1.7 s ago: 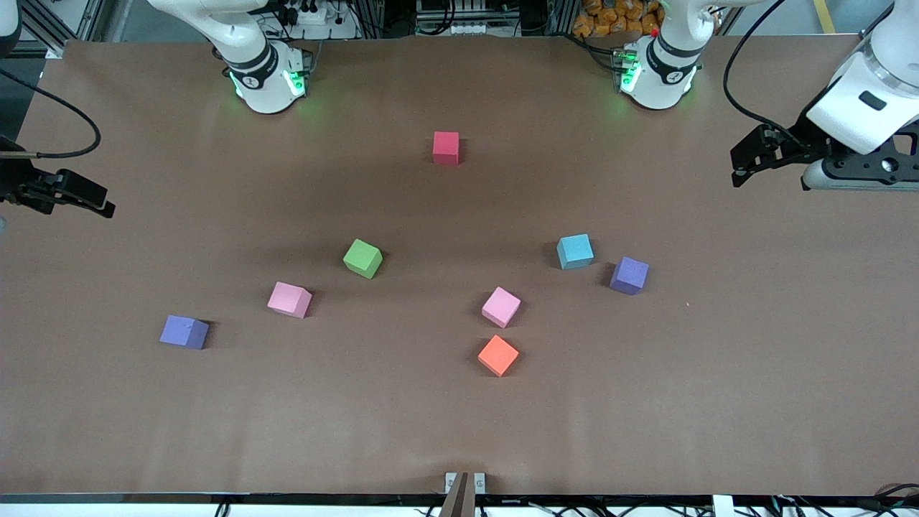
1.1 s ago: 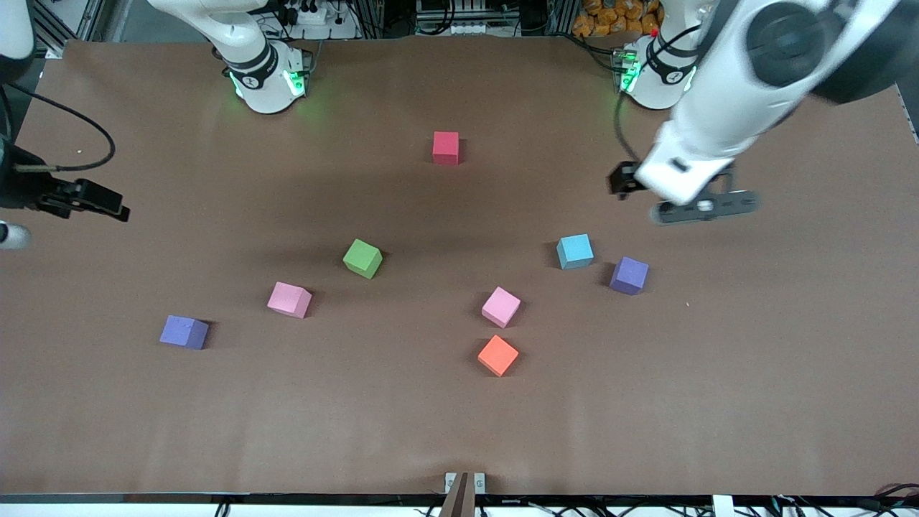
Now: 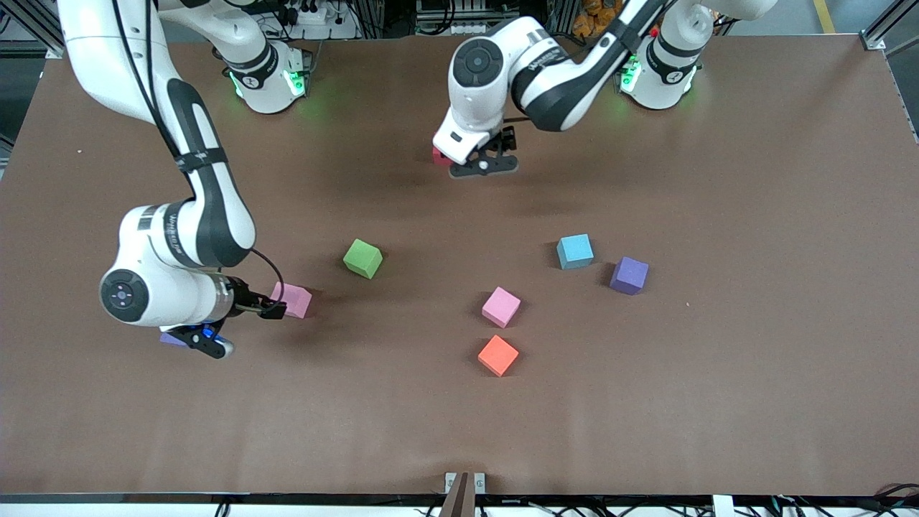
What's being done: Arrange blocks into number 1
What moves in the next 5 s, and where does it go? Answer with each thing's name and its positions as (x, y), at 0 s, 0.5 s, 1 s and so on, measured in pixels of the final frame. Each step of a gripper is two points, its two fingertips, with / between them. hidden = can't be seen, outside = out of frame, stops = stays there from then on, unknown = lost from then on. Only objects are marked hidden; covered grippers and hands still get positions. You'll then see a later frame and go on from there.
red cube: (447, 146) (447, 146) (447, 146) (447, 146) (447, 150) (447, 163) (439, 181) (432, 197) (431, 213) stops
pink cube: (290, 300) (290, 300) (290, 300) (290, 300) (292, 300) (294, 301) (289, 302) (296, 297) (308, 287) (318, 283) (325, 280)
robot's left gripper: (456, 158)/(496, 152) (435, 126)/(471, 128) (428, 136)/(463, 137) (423, 143)/(458, 144) (428, 140)/(462, 140) (436, 145)/(457, 145) (428, 174)/(449, 175) (421, 179)/(441, 180) (422, 201)/(442, 202) (427, 203)/(448, 204) (420, 200)/(455, 201)
robot's right gripper: (247, 289)/(282, 306) (260, 295)/(294, 311) (267, 295)/(302, 309) (271, 294)/(305, 306) (281, 294)/(309, 303) (285, 295)/(307, 302) (281, 301)/(304, 308) (283, 291)/(308, 298) (297, 281)/(322, 287) (308, 276)/(332, 283) (314, 274)/(338, 281)

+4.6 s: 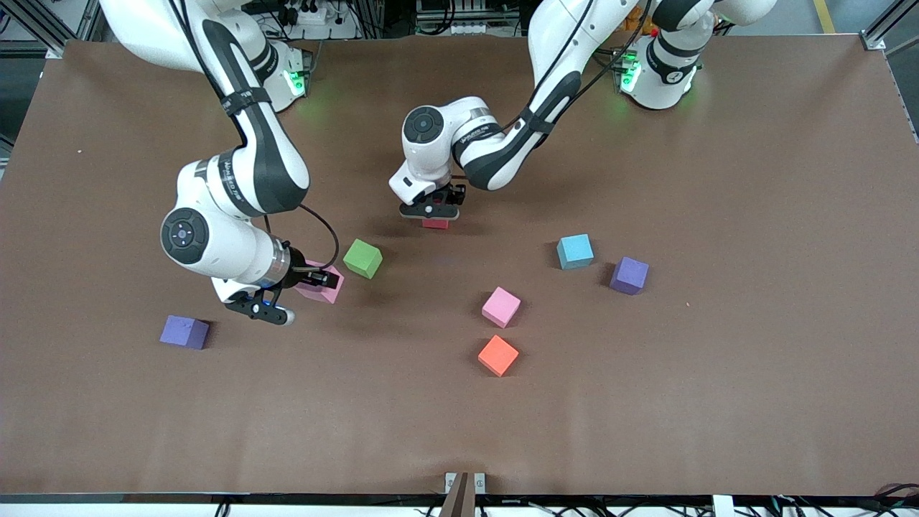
pink cube: (320, 283) (327, 280) (354, 270) (384, 260) (417, 250) (431, 241) (434, 235) stops
light blue cube: (574, 251) (574, 251) (574, 251) (574, 251) (574, 251) (574, 251) (574, 251) (574, 251) hidden hidden (505, 201)
robot's left gripper: (425, 202)/(449, 203) (421, 202)/(457, 202) (432, 210)/(471, 207) (502, 275)/(540, 258) (511, 287)/(543, 265) (538, 280)/(572, 262) (564, 262)/(599, 247) (560, 252)/(595, 238) (559, 249)/(593, 235) (566, 252)/(589, 244) (507, 210)/(531, 207)
robot's right gripper: (309, 276)/(334, 282) (316, 273)/(341, 280) (339, 264)/(365, 268) (382, 253)/(407, 256) (416, 243)/(440, 244) (420, 236)/(444, 236) (422, 229)/(446, 230) (421, 228)/(449, 229) (401, 239)/(437, 242) (335, 258)/(368, 276) (341, 260)/(371, 280)

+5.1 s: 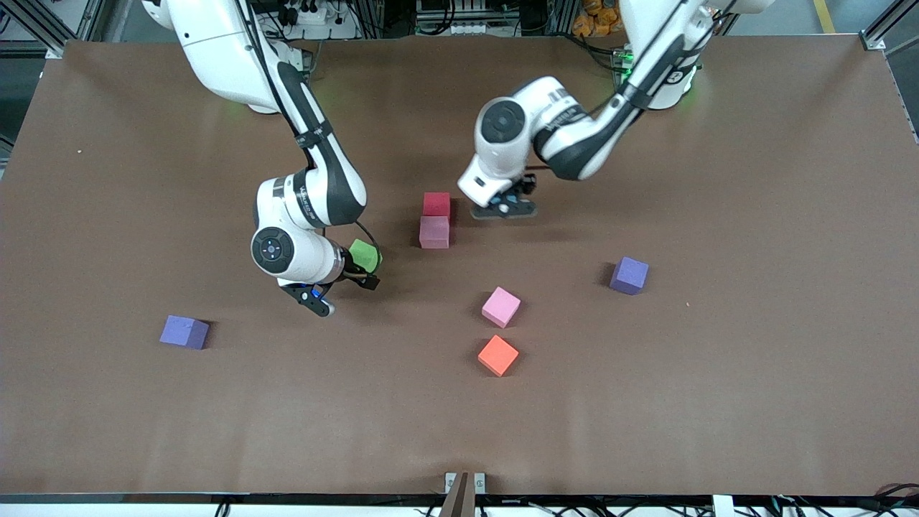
light blue cube: (505, 201) (440, 165) (434, 163) (437, 173) (439, 180) stops
green cube: (363, 258) (363, 258) (363, 259) (364, 260) (360, 263) (352, 267) (347, 269) (346, 270) (346, 270) (346, 270) (358, 268)
robot's left gripper: (487, 195)/(512, 193) (432, 160)/(456, 161) (429, 156)/(450, 158) (431, 170)/(453, 171) (431, 174)/(453, 175) (433, 178)/(454, 178) (431, 179)/(453, 179) (430, 178)/(452, 178) (422, 177)/(456, 177) (416, 170)/(451, 167) (428, 168)/(464, 164)

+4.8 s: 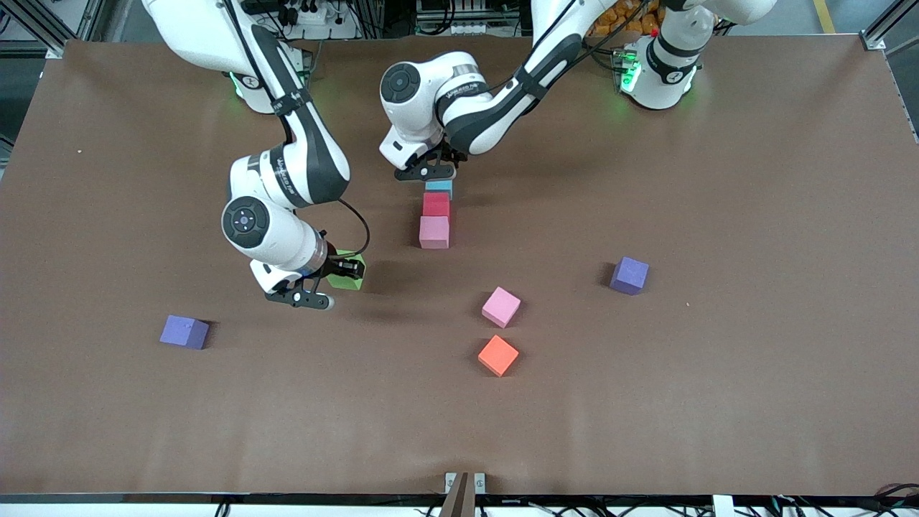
green cube: (346, 270) (371, 265) (393, 262) (408, 263) (424, 264) (434, 262) (438, 256) stops
purple cube: (629, 276) (629, 276) (629, 276) (629, 276) (629, 276) (629, 276) (629, 276) hidden hidden (585, 259) (506, 188)
robot's left gripper: (419, 165)/(455, 162) (461, 203)/(500, 193) (567, 265)/(608, 255) (620, 272)/(662, 276) (610, 260)/(649, 272) (608, 257)/(645, 272) (616, 262)/(653, 277) (613, 264)/(646, 278) (618, 270)/(641, 277) (568, 249)/(590, 251) (485, 180)/(507, 180)
robot's right gripper: (332, 271)/(356, 275) (342, 268)/(367, 270) (384, 265)/(410, 263) (415, 271)/(439, 270) (421, 266)/(444, 266) (423, 260)/(447, 260) (424, 255)/(451, 255) (399, 264)/(437, 266) (314, 281)/(357, 283) (223, 245)/(270, 250) (182, 244)/(234, 246)

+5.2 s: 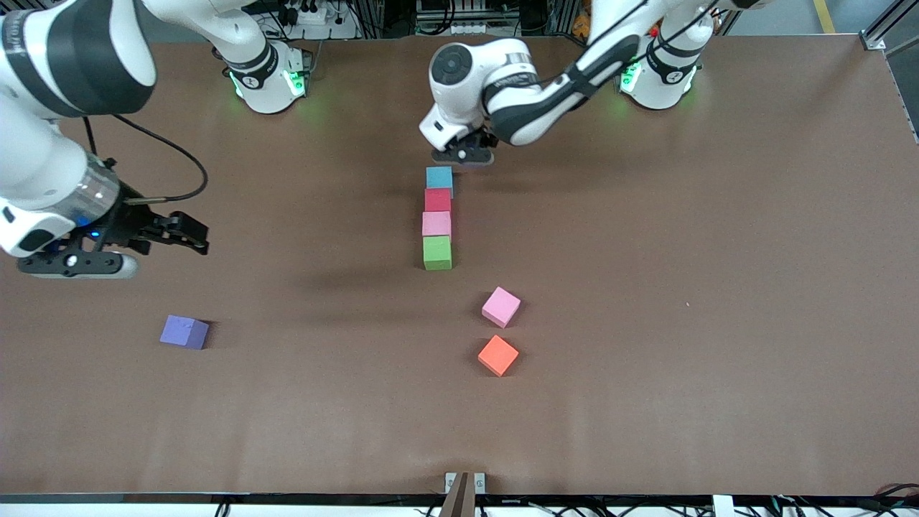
purple cube: (468, 146) (442, 123) (438, 140) (439, 152) (439, 159) stops
robot's left gripper: (461, 145)/(482, 145) (441, 117)/(461, 119) (435, 137)/(454, 138) (434, 148)/(453, 148) (434, 157)/(454, 157) (431, 159)/(451, 160) (429, 157)/(448, 157) (424, 158)/(454, 159) (420, 157)/(453, 158) stops
robot's right gripper: (150, 249)/(204, 249) (111, 243)/(167, 241) (88, 243)/(145, 242) (89, 242)/(147, 240) (89, 242)/(147, 240) (90, 242)/(148, 240) (90, 242)/(148, 240) (90, 242)/(148, 240) (90, 242)/(148, 240) (90, 238)/(147, 237) (80, 230)/(138, 231)

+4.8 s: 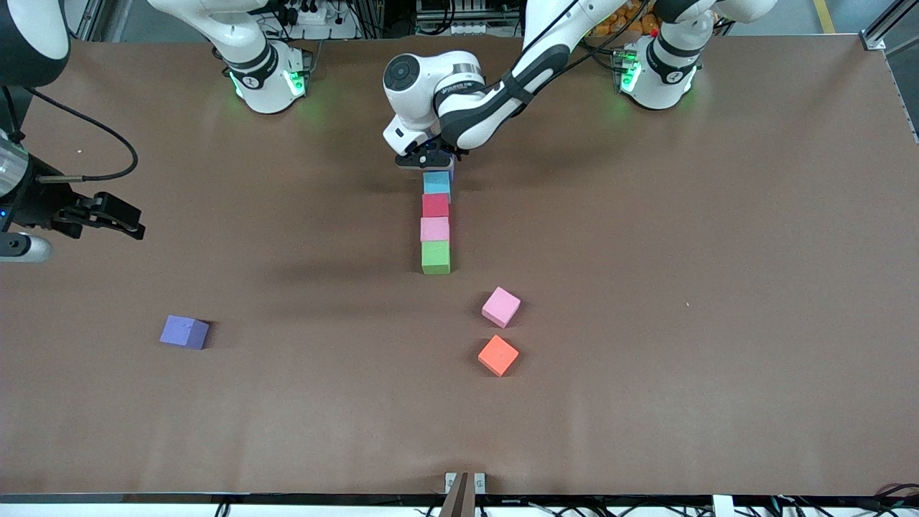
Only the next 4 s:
robot's left gripper: (424, 154)/(458, 154) (420, 149)/(456, 147) (473, 211)/(515, 199) (591, 283)/(633, 265) (670, 288)/(715, 268) (710, 273)/(759, 257) (756, 230)/(812, 222) (776, 179)/(842, 180) (776, 166)/(843, 169)

